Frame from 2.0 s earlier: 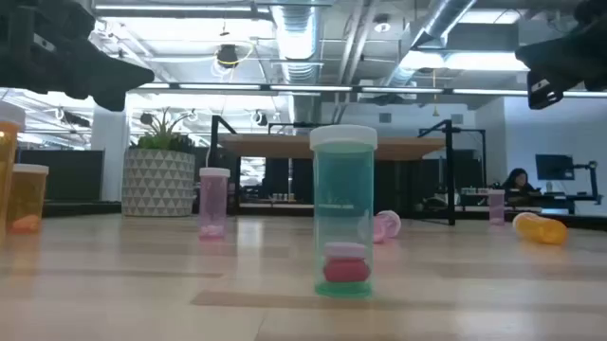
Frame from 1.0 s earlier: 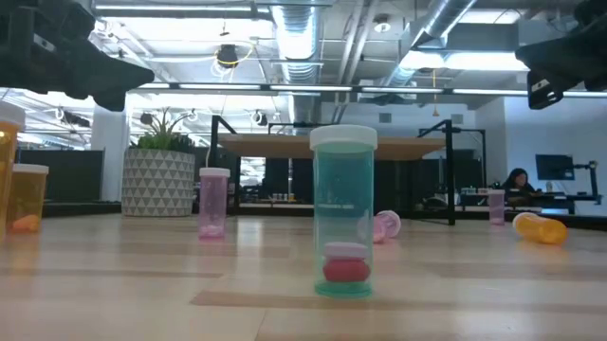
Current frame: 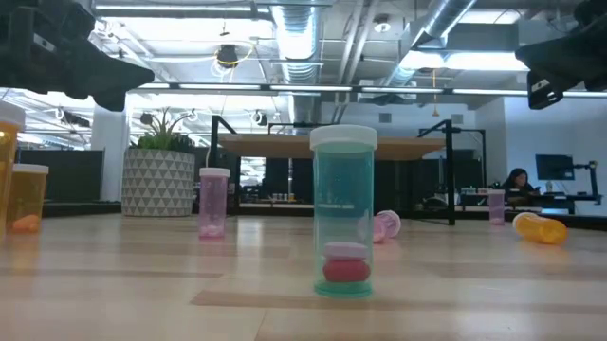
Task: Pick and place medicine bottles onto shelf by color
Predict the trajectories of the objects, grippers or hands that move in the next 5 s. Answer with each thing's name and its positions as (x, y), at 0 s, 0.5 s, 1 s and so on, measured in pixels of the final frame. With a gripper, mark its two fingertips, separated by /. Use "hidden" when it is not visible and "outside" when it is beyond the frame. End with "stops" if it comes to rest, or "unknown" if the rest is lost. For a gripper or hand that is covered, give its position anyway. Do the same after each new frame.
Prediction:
robot's left gripper: (153, 78)/(153, 78) (152, 78)/(152, 78) (153, 78)/(153, 78) (153, 78)/(153, 78) (153, 78)/(153, 78) (153, 72)/(153, 72) (152, 78)/(152, 78) (152, 50)/(152, 50) (148, 14)/(148, 14) (163, 11)/(163, 11) (160, 5)/(160, 5)

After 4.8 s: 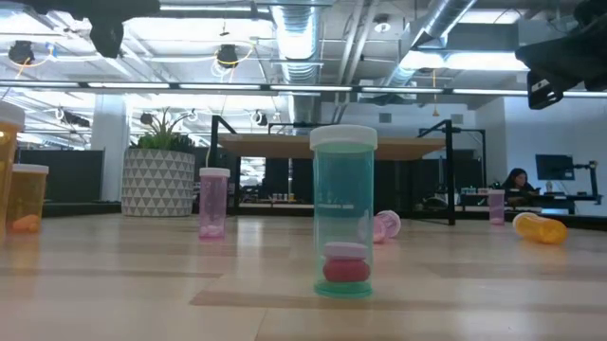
robot's left gripper: (161, 9)/(161, 9) (164, 18)/(164, 18) (160, 55)/(158, 50) (158, 71)/(156, 64) (150, 76)/(148, 69) (142, 82)/(142, 75) (142, 82)/(143, 75) (142, 82)/(143, 75) (138, 81)/(139, 73) (132, 98)/(129, 91) (118, 105)/(107, 90)

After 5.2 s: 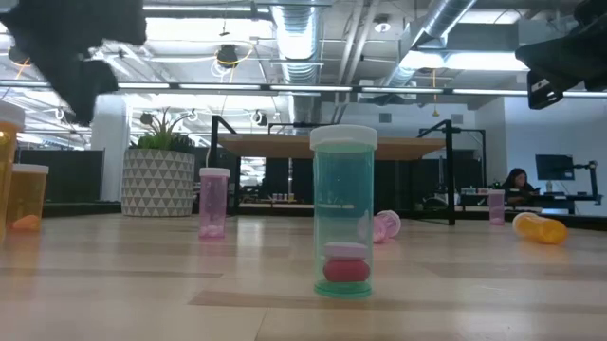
orange pill bottle with white cap: (27, 199) (27, 199) (27, 199) (27, 199) (26, 199) (70, 167) (165, 98) (219, 71) (251, 79) (266, 97) (259, 118)
robot's left gripper: (87, 122)/(68, 102) (55, 151)/(28, 135) (62, 151)/(35, 139) (48, 181)/(16, 177) (34, 181)/(13, 178) (57, 158)/(39, 154) (174, 76)/(171, 70) (211, 66)/(212, 61) (246, 73)/(248, 68) (265, 97)/(268, 93) (256, 111)/(260, 109)

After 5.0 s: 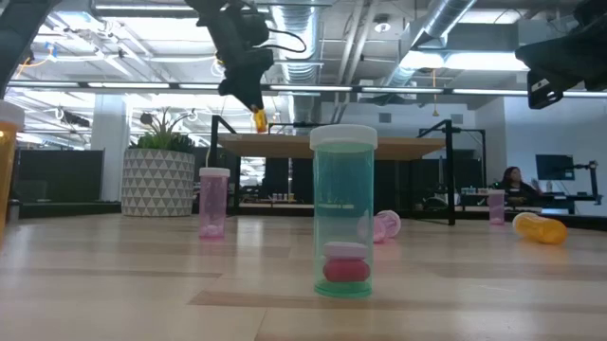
robot's left gripper: (256, 111)/(260, 109) (258, 118)/(261, 115) (255, 122)/(259, 120) (254, 126)/(258, 123) (255, 126)/(259, 122) (240, 83)/(244, 79) (233, 20)/(234, 8) (216, 28)/(208, 9) (226, 17)/(215, 1) (239, 12)/outside (264, 63)/(264, 51)

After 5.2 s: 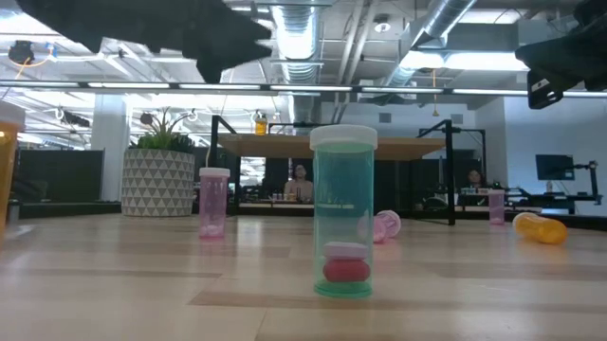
robot's left gripper: (271, 51)/(270, 37) (271, 40)/(271, 28) outside (274, 8)/outside (274, 3)/outside (274, 1)/outside outside (274, 29)/(275, 12) (274, 34)/(275, 18) (273, 38)/(275, 25) (273, 40)/(275, 27)
robot's right gripper: (520, 56)/(516, 58) (520, 56)/(516, 58) (519, 56)/(516, 58) (518, 28)/(515, 31) outside/(506, 2) (493, 19)/(492, 24) (492, 35)/(490, 49) (489, 87)/(494, 99) (487, 127)/(498, 134) (497, 156)/(513, 160) (500, 172)/(519, 174)

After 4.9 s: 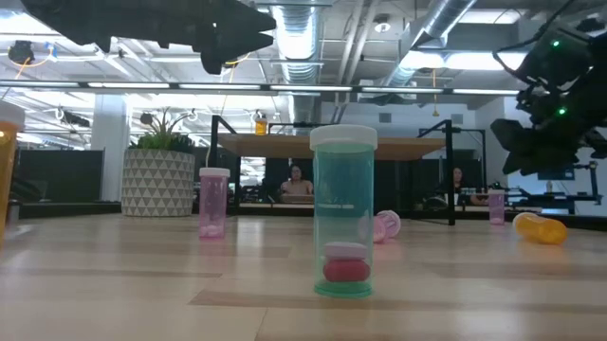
purple pill bottle with white cap: (496, 207) (496, 207) (496, 207) (496, 207) (496, 207) (494, 207) (488, 205) (481, 185) (468, 117) (418, 78) (356, 88)
robot's left gripper: (273, 40)/(275, 26) (273, 41)/(275, 28) (273, 44)/(275, 31) (273, 42)/(275, 29) (273, 43)/(275, 30) (273, 43)/(275, 30) (273, 44)/(275, 31) (271, 52)/(274, 39) (250, 53)/(254, 41) (247, 53)/(251, 42) (240, 52)/(243, 41)
robot's right gripper: (504, 170)/(522, 172) (496, 183)/(525, 186) (492, 195)/(525, 198) (487, 204)/(521, 207) (484, 208)/(513, 210) (490, 210)/(505, 212) (487, 210)/(498, 211) (477, 190)/(487, 190) (467, 118)/(476, 120) (417, 64)/(425, 67) (353, 72)/(359, 76)

